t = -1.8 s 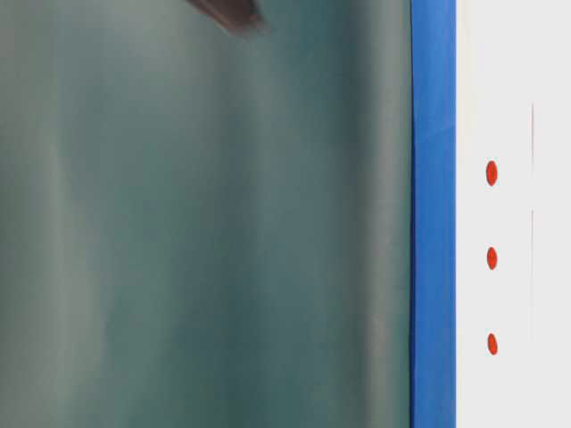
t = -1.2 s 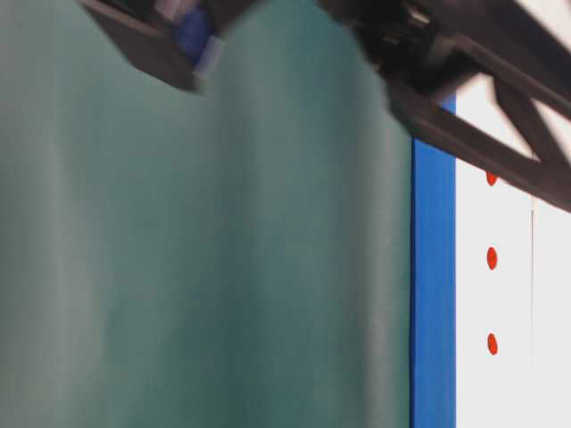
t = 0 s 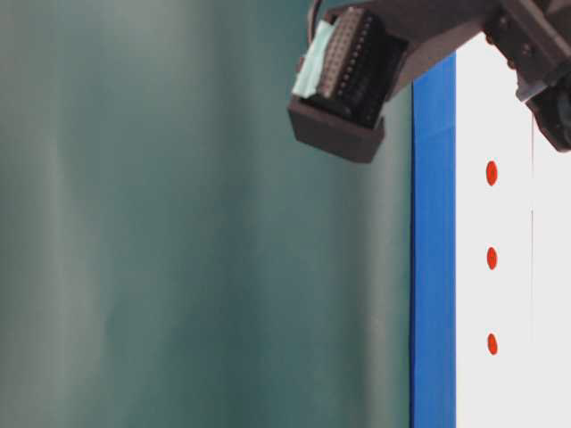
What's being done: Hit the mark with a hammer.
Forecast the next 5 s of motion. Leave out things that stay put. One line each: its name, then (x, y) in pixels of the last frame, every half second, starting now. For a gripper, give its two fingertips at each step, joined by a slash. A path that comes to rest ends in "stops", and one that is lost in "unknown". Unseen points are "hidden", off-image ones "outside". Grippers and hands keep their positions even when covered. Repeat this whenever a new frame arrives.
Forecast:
wooden mallet: hidden (553, 294) (402, 294) (332, 263) (285, 266) (236, 269) (195, 272) stops
robot's left gripper: outside outside outside outside outside outside outside outside outside (175, 358)/(134, 386) (174, 362)/(155, 375)
robot's right gripper: outside (569, 244)/(560, 245) (407, 237)/(407, 239) (331, 203)/(331, 201) (320, 203)/(315, 203) (242, 219)/(228, 219) (211, 222)/(194, 222) stops

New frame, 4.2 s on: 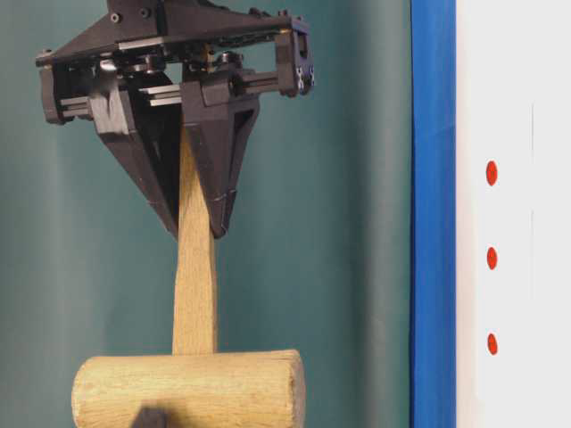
wooden mallet: (194, 272) (196, 272) (201, 268) (209, 263) (220, 259) (226, 259) (227, 259) (228, 259) (230, 257) (235, 253) (228, 241)
robot's left gripper: (171, 415)/outside (172, 358)/(138, 380) (176, 362)/(157, 375) (179, 362)/(161, 375) (181, 373)/(174, 390) (179, 378)/(176, 398) (180, 379)/(178, 400) (180, 380)/(178, 401) (175, 383)/(166, 421) outside outside
robot's right gripper: (211, 223)/(193, 223) (213, 223)/(195, 223) (217, 225)/(200, 225) (270, 227)/(156, 235) (280, 204)/(209, 212) (284, 186)/(257, 195) (275, 189)/(273, 190) (274, 189)/(273, 190) (274, 189)/(273, 190) (272, 175)/(272, 176) (270, 177)/(269, 177)

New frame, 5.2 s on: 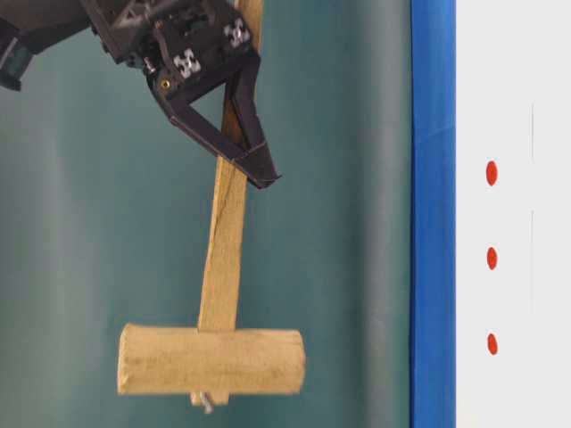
wooden mallet: (222, 234) (240, 232) (408, 226) (309, 217) (268, 178) (255, 159) (241, 140) (247, 127) (412, 116) (319, 131) (303, 192)
robot's right gripper: (257, 182)/(256, 181) (269, 183)/(268, 182) (444, 171)/(441, 170) (335, 160)/(334, 159) (302, 101)/(301, 101) (478, 82)/(475, 81) (350, 62)/(349, 63) (301, 13)/(301, 14) outside (358, 15)/(357, 16) (336, 53)/(336, 54)

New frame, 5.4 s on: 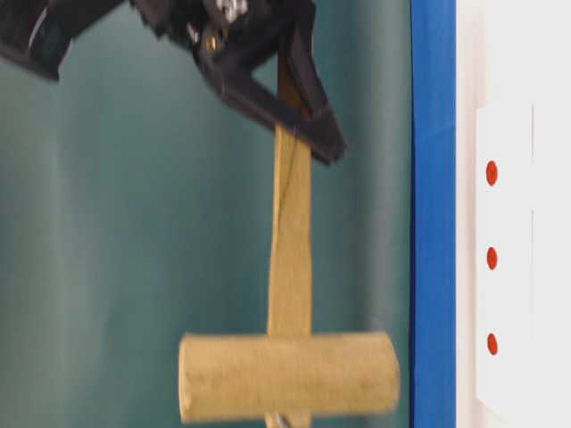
wooden mallet: (290, 241) (294, 260) (294, 260) (294, 260) (295, 260) (296, 260) (316, 259) (311, 259) (297, 259) stops
robot's left gripper: outside outside outside (252, 405)/outside (245, 388)/(243, 415) (245, 392)/(244, 411) (248, 392)/(245, 410) (262, 401)/(225, 409) (270, 412)/(205, 411) stops
robot's right gripper: (326, 158)/(325, 158) (324, 208)/(323, 208) (325, 208)/(324, 208) (325, 208)/(324, 208) (326, 207)/(325, 207) (327, 206)/(326, 206) (316, 217)/(304, 212) (308, 216)/(281, 219) (324, 217)/(288, 222) (321, 219)/(298, 222) (316, 219)/(310, 220)

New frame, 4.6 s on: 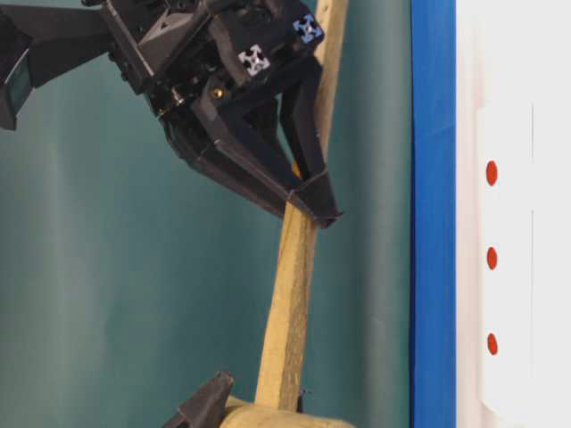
wooden mallet: (292, 259) (293, 259) (300, 262) (313, 266) (341, 258) (339, 253) (390, 261) (505, 274) hidden hidden hidden
robot's left gripper: (268, 413)/(202, 412) (267, 411)/(203, 411) (297, 408)/(184, 402) (311, 424)/(203, 413) outside outside outside outside outside stops
robot's right gripper: (316, 219)/(304, 222) (315, 219)/(309, 220) (316, 218)/(310, 220) (320, 214)/(314, 215) (323, 165)/(318, 167) (322, 161)/(318, 163) (373, 171)/(369, 171) (517, 184)/(503, 183) outside outside outside

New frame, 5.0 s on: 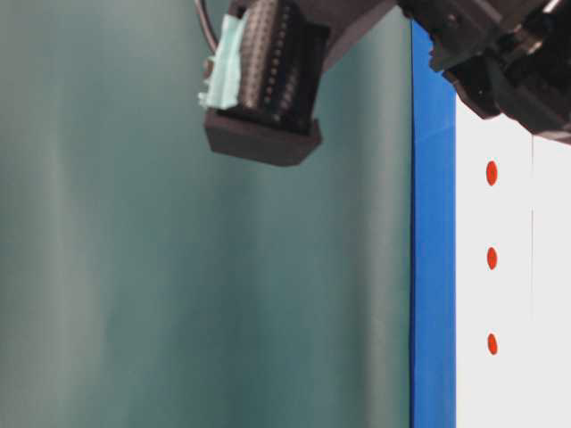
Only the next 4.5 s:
robot's right gripper: outside outside outside (469, 162)/(418, 180) (280, 98)/(280, 108) outside outside outside stops

